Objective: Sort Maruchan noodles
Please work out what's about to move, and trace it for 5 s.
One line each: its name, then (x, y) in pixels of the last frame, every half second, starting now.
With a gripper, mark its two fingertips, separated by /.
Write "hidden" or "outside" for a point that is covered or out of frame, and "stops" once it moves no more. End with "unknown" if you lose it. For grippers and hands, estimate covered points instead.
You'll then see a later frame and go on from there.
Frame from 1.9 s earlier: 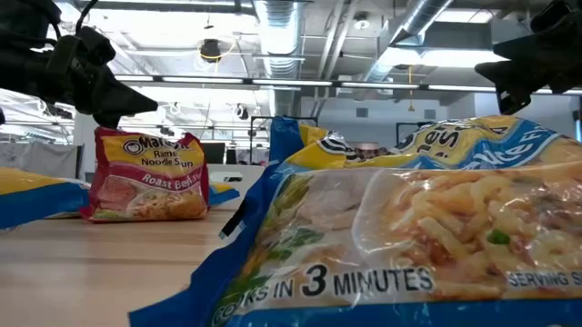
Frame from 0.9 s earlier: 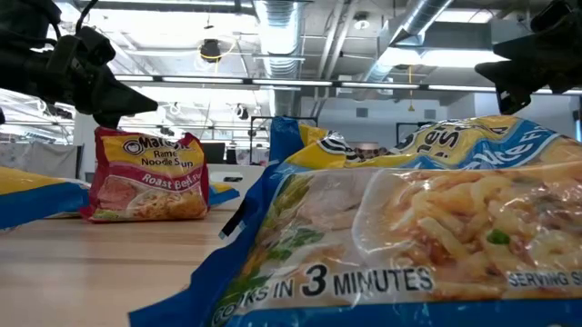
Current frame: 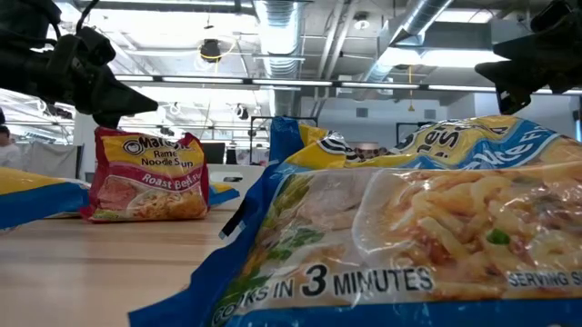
blue and yellow ramen packet: (418, 234) (418, 234) (418, 234) (418, 234) (418, 234) (418, 234) (418, 234) (418, 234) (418, 234) (417, 236) (408, 228)
robot's left gripper: (155, 107)/(155, 107) (157, 107)/(157, 107) (158, 107)/(158, 107) (159, 108)/(159, 108) (159, 44)/(159, 44) outside (140, 5)/(140, 5) (137, 13)/(137, 13) (132, 22)/(132, 22) (130, 27)/(130, 27) (129, 30)/(129, 30)
robot's right gripper: (494, 55)/(475, 74) (492, 56)/(474, 74) (486, 21)/(470, 44) (481, 7)/(467, 31) outside outside outside (391, 25)/(396, 78) (403, 73)/(406, 135) (463, 120)/(455, 196) (483, 166)/(480, 192)

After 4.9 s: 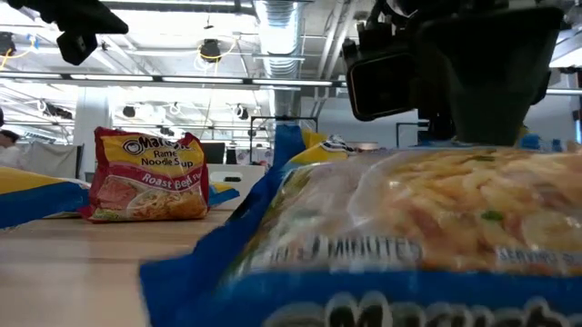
blue and yellow ramen packet: (414, 242) (387, 173) (360, 104) (368, 88) (386, 126) (389, 159) (389, 170) (391, 176) (393, 181) stops
robot's left gripper: (128, 31)/(128, 31) (129, 30)/(129, 30) (129, 30)/(129, 30) (136, 42)/(136, 42) (135, 48)/(135, 48) (135, 49)/(135, 49) stops
robot's right gripper: (484, 155)/(480, 204) (472, 140)/(472, 143) (380, 51)/(380, 52) (378, 74)/(379, 74) (396, 122)/(396, 122) (399, 149)/(399, 149) (403, 166)/(403, 166) (403, 153)/(403, 152) (403, 176)/(403, 175) (401, 170)/(403, 166) (401, 144)/(404, 138)

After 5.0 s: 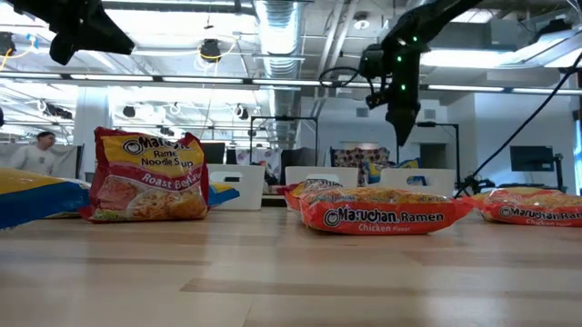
dark red roast beef ramen packet: (148, 176) (148, 176) (148, 176) (149, 177) (155, 180) (161, 183) (186, 158) (205, 169) (217, 188) (221, 195) (221, 195)
robot's left gripper: (133, 53)/(136, 48) (165, 61)/(171, 50) (183, 97)/(188, 82) (170, 136)/(176, 121) (153, 187)/(160, 178) (168, 181)/(168, 181) (197, 111)/(197, 111) (204, 103)/(204, 103) (193, 122)/(194, 121) (211, 105)/(213, 92) (210, 102)/(211, 91)
robot's right gripper: (401, 144)/(404, 138) (390, 107)/(396, 103) (378, 84)/(385, 82) (370, 73)/(377, 74) (365, 67)/(372, 68) (365, 66)/(372, 68) (364, 68)/(372, 69) (365, 68)/(373, 70) (365, 69)/(373, 70) (365, 68)/(373, 70) (371, 68)/(380, 69)

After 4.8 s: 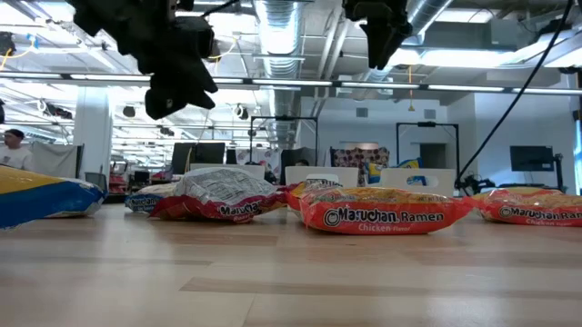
dark red roast beef ramen packet: (221, 195) (221, 195) (228, 198) (236, 201) (232, 186) (207, 177) (185, 197) (187, 198) (190, 199) (203, 201) (205, 202)
orange chicken ramen packet: (383, 211) (383, 211) (383, 211) (383, 211) (375, 211) (364, 213) (364, 213) (364, 213) (365, 213) (374, 213) (376, 213)
robot's left gripper: (212, 103)/(214, 91) (195, 140)/(197, 131) (214, 187)/(219, 183) (209, 233)/(213, 233) (211, 207)/(211, 207) (223, 94)/(223, 94) (188, 99)/(188, 99) (139, 174)/(139, 174) (143, 210)/(143, 210) (144, 226)/(144, 226) (142, 226)/(142, 226)
robot's right gripper: (372, 69)/(381, 70) (366, 64)/(375, 66) (365, 63)/(374, 66) (365, 63)/(374, 65) (365, 62)/(374, 65) (360, 38)/(361, 54) (342, 19)/(335, 41) (304, 26)/(289, 52) (284, 95)/(269, 115) (275, 174)/(262, 178) (240, 185)/(231, 176)

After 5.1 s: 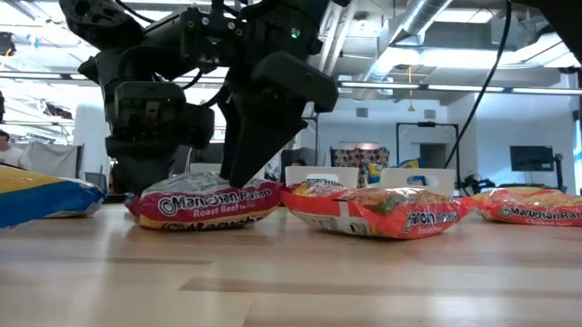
dark red roast beef ramen packet: (205, 202) (198, 202) (198, 201) (231, 170) (282, 112) (306, 110) (316, 138) (326, 165) (326, 167) (329, 172) (336, 182)
white plastic bin: (322, 189) (322, 189) (322, 189) (322, 189) (322, 189) (322, 189) (322, 189) (334, 183) (345, 189) stops
robot's left gripper: (147, 224)/(147, 224) (141, 223)/(141, 223) (140, 222)/(140, 222) (165, 157)/(165, 157) (181, 96)/(181, 96) (181, 99)/(181, 99) (184, 110)/(184, 110) (180, 114)/(180, 114) (178, 116)/(178, 116) stops
robot's right gripper: (240, 185)/(231, 177) (227, 216)/(220, 198) (224, 220)/(224, 218) (271, 153)/(271, 153) (305, 75)/(305, 75) (327, 90)/(327, 90) (326, 121)/(326, 121) (328, 153)/(328, 153) (325, 149)/(325, 149) (329, 156)/(329, 156) (339, 166)/(341, 167)

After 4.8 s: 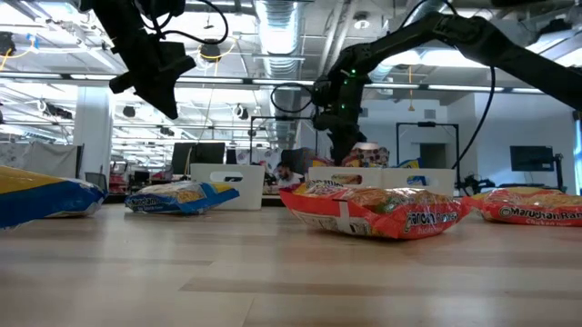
white plastic bin: (345, 189) (345, 189) (345, 189) (345, 189) (345, 189) (345, 189) (345, 189) (343, 189) (346, 171) (347, 184) (347, 189)
robot's right gripper: (338, 165)/(339, 166) (337, 166)/(342, 166) (342, 143)/(349, 145) (332, 164)/(339, 170) (332, 155)/(340, 162) (340, 180)/(346, 184) (349, 194)/(354, 192) (339, 179)/(343, 177) (341, 176)/(345, 174) (334, 163)/(338, 162) (328, 153)/(333, 156)

